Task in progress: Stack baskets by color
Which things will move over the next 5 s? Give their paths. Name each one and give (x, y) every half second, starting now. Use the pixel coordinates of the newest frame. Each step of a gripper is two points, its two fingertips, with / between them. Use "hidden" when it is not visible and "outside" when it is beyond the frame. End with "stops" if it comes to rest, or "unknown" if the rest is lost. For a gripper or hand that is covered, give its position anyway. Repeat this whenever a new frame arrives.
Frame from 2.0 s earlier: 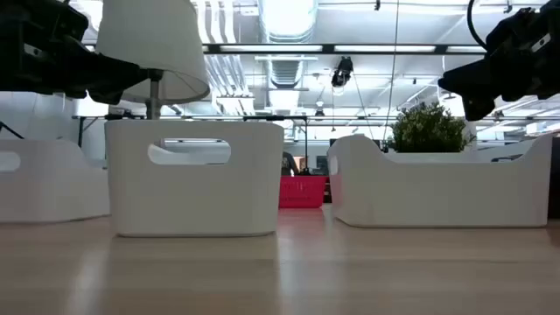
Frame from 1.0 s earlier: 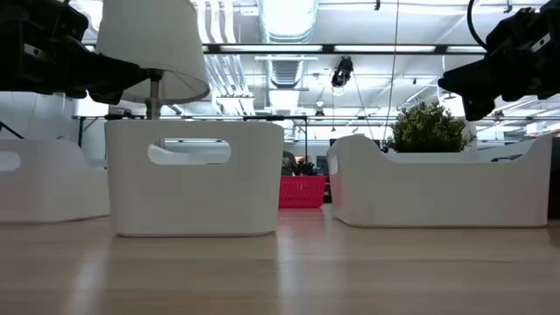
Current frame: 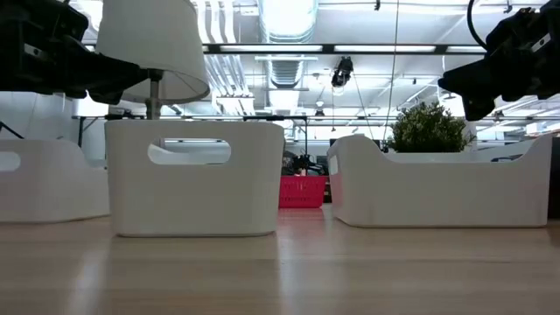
robot's left gripper: (148, 85)/(141, 82) (148, 85)/(141, 82) (148, 85)/(141, 82) (148, 85)/(141, 82) (148, 85)/(141, 82) (152, 79)/(146, 76) outside (138, 1)/outside outside (256, 23)/(262, 9) (276, 67)/(290, 56)
robot's right gripper: (444, 93)/(440, 96) (444, 93)/(440, 97) (444, 93)/(440, 97) (444, 93)/(440, 96) (444, 93)/(440, 97) (444, 93)/(440, 96) (444, 92)/(440, 97) (439, 53)/(435, 57) (444, 31)/(440, 35) (444, 33)/(440, 37) (443, 39)/(439, 43)

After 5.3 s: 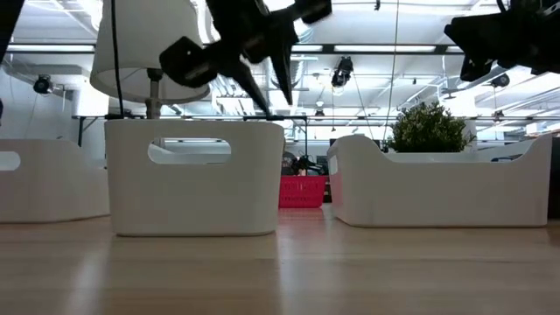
white plastic basket: (195, 178) (195, 178) (195, 178) (191, 176) (184, 173) (203, 151) (260, 101) (317, 51) (360, 36) (391, 46) (407, 62)
robot's left gripper: (269, 113)/(286, 105) (262, 149)/(279, 144) (268, 172)/(285, 168) (258, 188)/(274, 184) (262, 189)/(262, 189) (253, 153)/(253, 153) (288, 62)/(288, 62) outside outside outside (444, 4)/(444, 4)
robot's right gripper: (443, 42)/(439, 45) (443, 42)/(438, 46) (443, 43)/(438, 47) (443, 47)/(438, 50) (443, 47)/(438, 50) (443, 47)/(438, 51) (442, 47)/(438, 51) (442, 51)/(438, 55) (444, 34)/(440, 38) (451, 23)/(447, 28) (452, 20)/(447, 24)

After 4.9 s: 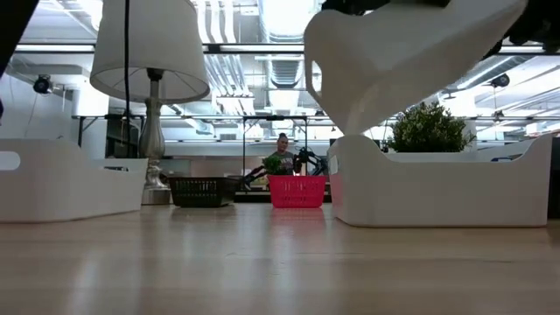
white plastic basket: (406, 60) (410, 67) (413, 74) (410, 91) (417, 100) (423, 108) (428, 116) stops
white plastic basket: (440, 185) (440, 185) (440, 185) (430, 185) stops
robot's left gripper: outside (448, 9)/(448, 9) (447, 12)/(447, 12) (440, 41)/(440, 41) (435, 49)/(441, 41) (427, 52)/(445, 30) outside outside outside outside outside
robot's right gripper: (452, 18)/(448, 23) (452, 23)/(447, 27) (452, 24)/(447, 28) (452, 27)/(447, 31) (452, 27)/(447, 31) (452, 30)/(448, 34) (449, 3)/(443, 8) outside (415, 5)/(410, 13) (436, 26)/(429, 36) (467, 67)/(446, 87)

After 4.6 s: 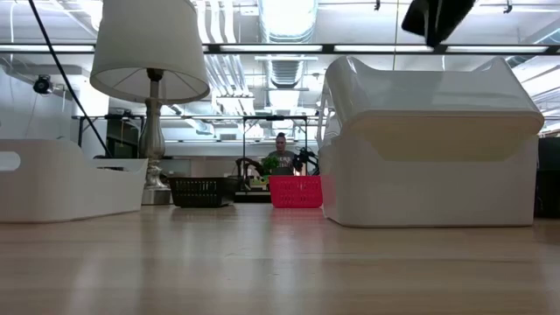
white plastic basket: (430, 118) (430, 118) (419, 105) (407, 91) (407, 79) (419, 74) (423, 90) (430, 106) (423, 110) (423, 121) (424, 136)
robot's right gripper: (443, 37)/(434, 49) (467, 75)/(445, 95) (450, 89)/(438, 99) (445, 90)/(445, 90) (419, 69)/(419, 69) (432, 65)/(432, 65) (436, 85)/(436, 85) (445, 100)/(445, 100) (439, 99)/(436, 100) (442, 99)/(429, 104) (437, 61)/(423, 71)

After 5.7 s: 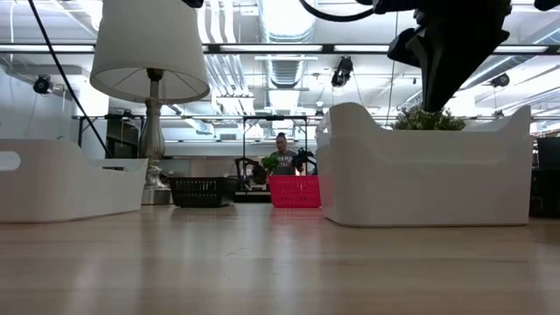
black slotted basket: (203, 192) (203, 192) (203, 192) (203, 192) (203, 192) (203, 192) (203, 192) (203, 192) (203, 192) (205, 186) (207, 179)
robot's left gripper: outside outside outside (299, 33)/(304, 20) (253, 105)/(255, 102) (221, 151)/(221, 153) (219, 162)/(217, 167) (217, 175)/(215, 184) (219, 177)/(218, 182) (219, 180)/(219, 181) (225, 164)/(225, 164)
robot's right gripper: (434, 110)/(434, 110) (416, 77)/(416, 77) (384, 48)/(384, 48) (403, 7)/(403, 7) outside (407, 6)/(407, 6) (408, 13)/(408, 13) (409, 15)/(409, 15) (409, 16)/(409, 16) stops

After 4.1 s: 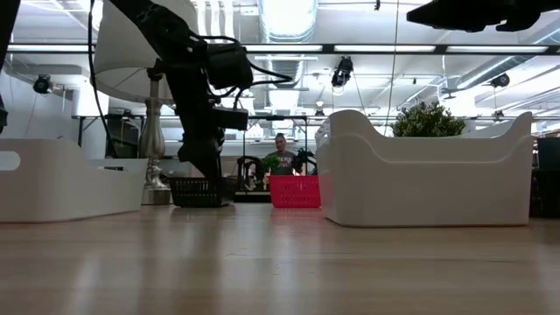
black slotted basket: (203, 192) (205, 184) (216, 163) (261, 88) (270, 48) (280, 9) (287, 1) (291, 2) (291, 3) (295, 5) (296, 15)
robot's left gripper: (219, 178)/(218, 182) (219, 180)/(219, 181) (230, 152)/(230, 152) (260, 45)/(259, 45) outside outside outside outside outside outside (239, 35)/(232, 37)
robot's right gripper: (409, 17)/(409, 17) (409, 18)/(409, 18) (408, 17)/(407, 18) (392, 17)/(382, 18) outside outside outside outside outside outside outside

